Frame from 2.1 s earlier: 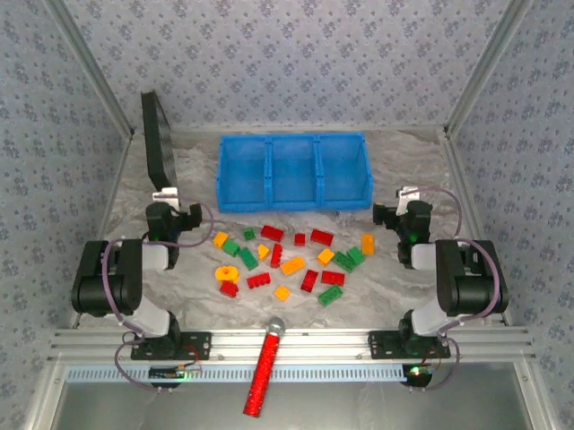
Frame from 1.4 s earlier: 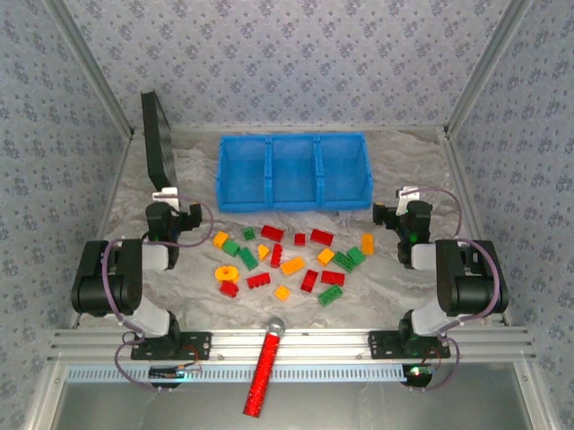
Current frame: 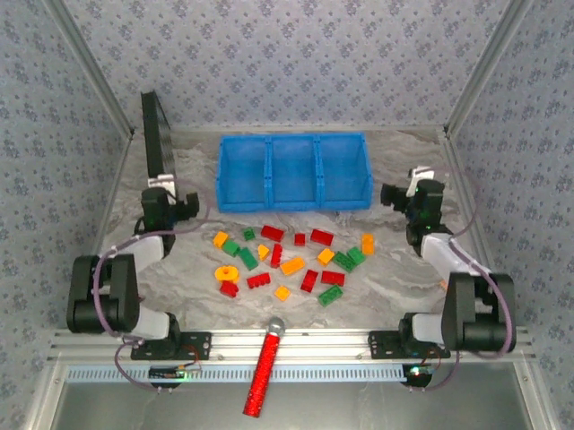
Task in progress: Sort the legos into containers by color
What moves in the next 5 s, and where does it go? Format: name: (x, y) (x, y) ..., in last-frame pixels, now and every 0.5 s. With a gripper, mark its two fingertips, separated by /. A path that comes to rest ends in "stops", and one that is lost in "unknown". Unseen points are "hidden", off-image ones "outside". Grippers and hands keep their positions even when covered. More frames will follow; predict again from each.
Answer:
orange rectangular brick: (367, 244) (367, 244) (367, 244) (367, 244) (367, 230) (361, 171) (340, 172) (341, 185) (341, 190) hidden hidden
robot's left gripper: (159, 199)/(190, 196) (153, 164)/(189, 160) (164, 179)/(199, 178) (168, 182)/(202, 181) (168, 183)/(202, 182) (168, 185)/(202, 185) (170, 186)/(203, 186) (171, 187)/(204, 187) (172, 187)/(205, 187) (179, 191)/(209, 190) (206, 253)/(222, 245)
robot's right gripper: (390, 186)/(420, 190) (373, 197)/(397, 204) (358, 227)/(377, 231) (360, 238)/(375, 241) (365, 237)/(374, 238) (356, 158)/(365, 158) (335, 168)/(343, 167) (337, 183)/(345, 182) (333, 178)/(349, 175) (316, 193)/(333, 185) (317, 218)/(334, 211)

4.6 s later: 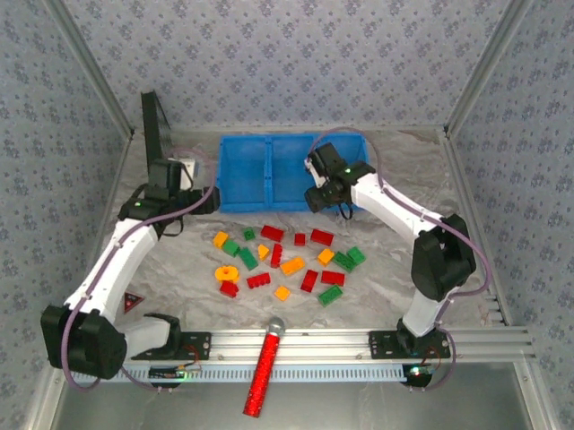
robot's left gripper: (187, 197)/(214, 196) (209, 254)/(225, 245) (218, 253)/(232, 242) (228, 251)/(239, 241) (239, 243)/(246, 237) (232, 249)/(238, 244) (222, 254)/(235, 245) (224, 255)/(238, 246) (228, 256)/(241, 248) (230, 243)/(239, 239) (238, 187)/(248, 184)
robot's right gripper: (315, 201)/(332, 194) (317, 220)/(334, 212) (318, 222)/(335, 215) (319, 226)/(336, 218) (323, 230)/(340, 222) (325, 231)/(342, 224) (324, 230)/(342, 223) (324, 230)/(342, 223) (324, 230)/(342, 223) (324, 230)/(342, 223) (319, 234)/(336, 226)

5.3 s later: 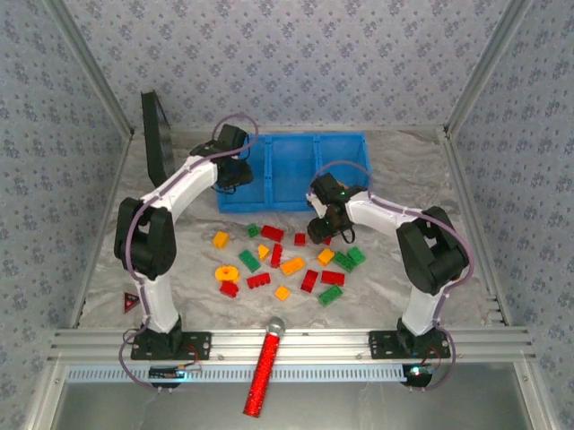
red rectangular brick: (322, 236) (322, 236) hidden hidden hidden hidden hidden hidden (291, 191) stops
robot's left gripper: (236, 182)/(245, 179) (242, 185)/(250, 182) (244, 188)/(254, 185) (238, 180)/(254, 175) (215, 171)/(236, 165) (195, 238)/(218, 234) (201, 265)/(222, 259) (221, 253)/(239, 244) (237, 255)/(252, 246) (245, 261)/(258, 252) (249, 260)/(261, 252)
robot's right gripper: (317, 237)/(333, 228) (317, 244)/(332, 235) (322, 241)/(329, 237) (317, 219)/(324, 216) (301, 187)/(308, 184) (290, 185)/(297, 182) (287, 192)/(296, 189) (286, 193)/(297, 188) (288, 190)/(300, 185) (294, 191)/(306, 186) (299, 194)/(311, 189)

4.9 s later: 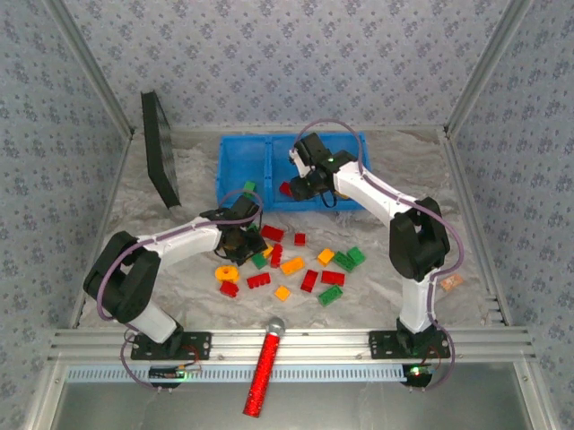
green rectangular brick: (257, 258) (253, 258) (248, 257) hidden hidden hidden hidden hidden hidden (240, 166) (240, 166)
robot's left gripper: (250, 259)/(262, 252) (246, 266)/(260, 258) (246, 262)/(255, 259) (237, 207)/(245, 205) (238, 178)/(246, 176) (243, 183)/(250, 182) (244, 183)/(252, 182) (243, 186)/(256, 184) (240, 177)/(256, 174) (224, 154)/(243, 150) (174, 178)/(196, 170)
robot's right gripper: (298, 192)/(310, 187) (302, 194)/(315, 189) (312, 202)/(325, 197) (332, 246)/(348, 244) (320, 273)/(350, 274) (323, 278)/(353, 282) (322, 277)/(348, 280) (324, 276)/(343, 277) (327, 276)/(344, 276) (320, 250)/(337, 249) (299, 182)/(314, 174)

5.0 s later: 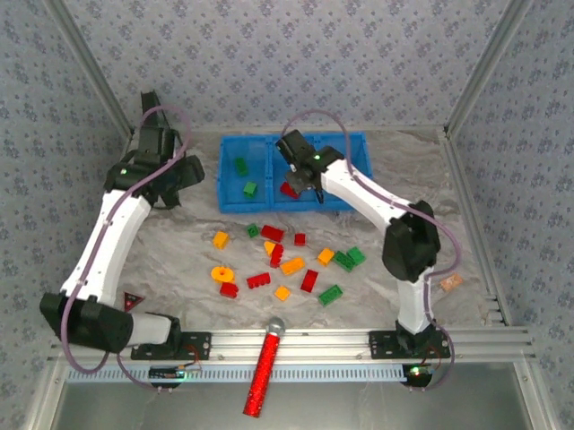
robot's left gripper: (174, 179)/(196, 171) (163, 196)/(186, 188) (161, 198)/(184, 191) (160, 198)/(184, 191) (160, 213)/(183, 205) (167, 216)/(192, 209) (173, 225)/(197, 217) (178, 227)/(202, 218) (195, 239)/(220, 233) (207, 287)/(231, 278) (214, 300)/(237, 287)
robot's right gripper: (299, 182)/(314, 173) (290, 187)/(300, 174) (288, 190)/(298, 175) (287, 192)/(299, 173) (295, 191)/(314, 178) (310, 242)/(335, 231) (312, 254)/(331, 243) (318, 260)/(334, 250) (323, 256)/(335, 249) (333, 187)/(346, 183) (336, 164)/(348, 160)

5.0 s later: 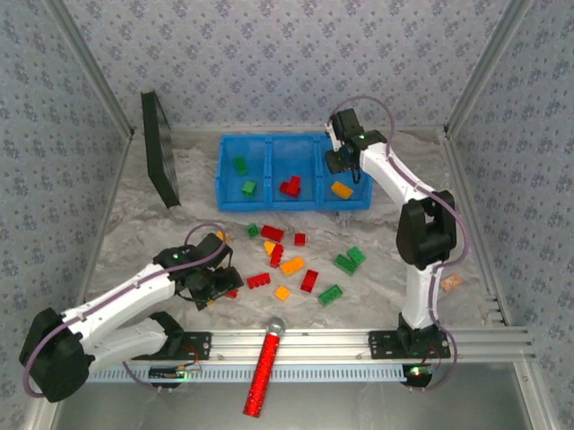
robot's left gripper: (214, 300)/(237, 287) (217, 303)/(237, 288) (219, 300)/(236, 283) (217, 300)/(233, 284) (223, 301)/(238, 285) (226, 299)/(236, 288) (229, 284)/(238, 278) (271, 196)/(281, 194) (293, 184)/(302, 183) (291, 184)/(304, 184) (290, 180)/(305, 180)
robot's right gripper: (336, 164)/(348, 160) (334, 166)/(347, 161) (332, 166)/(348, 160) (331, 167)/(349, 160) (331, 168)/(349, 161) (331, 169)/(349, 162) (333, 173)/(351, 166) (343, 191)/(364, 188) (335, 248)/(357, 253) (331, 279)/(353, 289) (324, 288)/(346, 301)

